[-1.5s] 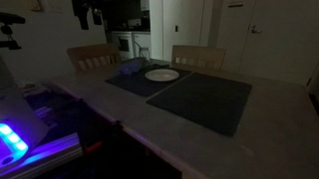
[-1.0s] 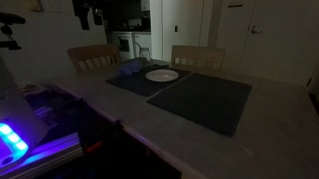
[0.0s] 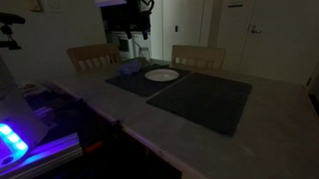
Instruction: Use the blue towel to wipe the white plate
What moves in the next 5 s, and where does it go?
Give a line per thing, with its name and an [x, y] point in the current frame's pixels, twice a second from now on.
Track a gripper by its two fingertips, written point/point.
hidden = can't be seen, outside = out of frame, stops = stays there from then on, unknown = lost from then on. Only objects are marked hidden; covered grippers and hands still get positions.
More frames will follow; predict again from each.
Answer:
gripper: [146, 38]/[131, 38] [149, 44]/[135, 43] [146, 51]/[133, 49] [143, 57]/[131, 55] [142, 59]/[132, 58] [135, 65]/[130, 61] [133, 66]/[128, 62] [133, 69]/[129, 64] [134, 68]/[132, 66] [134, 64]/[134, 64] [136, 61]/[135, 60]

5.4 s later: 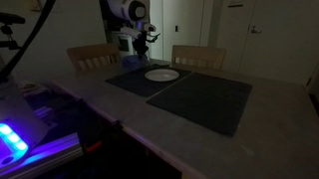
blue towel: [134, 62] [141, 60] [149, 60] [156, 60] [159, 61] [159, 63] [159, 63] [159, 64] [159, 68] [159, 71] [160, 73]
gripper: [140, 58]/[139, 58] [148, 56]/[147, 56] [157, 53]/[156, 53] [166, 51]/[165, 52] [168, 57]/[167, 57] [168, 57]/[167, 57] [168, 57]/[167, 57] [167, 57]/[166, 57] [166, 63]/[165, 63] [168, 69]/[167, 69] [170, 73]/[170, 73]

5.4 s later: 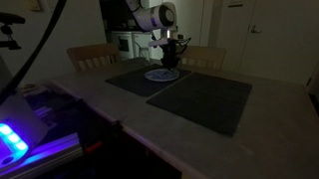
blue towel: [161, 75] [160, 75] [159, 75] [156, 74] [154, 73] [154, 72] [157, 72] [159, 73] [160, 74] [158, 75] [153, 76]
gripper: [171, 75]/[170, 75] [170, 76]/[169, 76] [168, 76]/[167, 76] [165, 75]/[164, 75] [161, 74]/[160, 74] [159, 73]/[158, 73] [162, 73]/[161, 72] [166, 74]/[166, 73] [170, 75]/[169, 75] [166, 78]/[165, 78] [161, 78]/[160, 78]

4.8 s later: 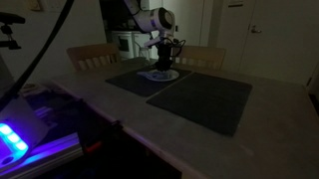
blue towel: [155, 76] [150, 76] [149, 74] [151, 72] [157, 72] [160, 73] [157, 73] [149, 70] [140, 68] [131, 66] [129, 70]
gripper: [163, 78]/[162, 78] [158, 78]/[157, 78] [154, 77]/[154, 77] [154, 75]/[154, 75] [161, 73]/[161, 72] [168, 74]/[168, 74] [164, 76]/[163, 76] [156, 74]/[155, 74] [148, 65]/[147, 65] [138, 63]/[138, 63] [137, 69]/[136, 69]

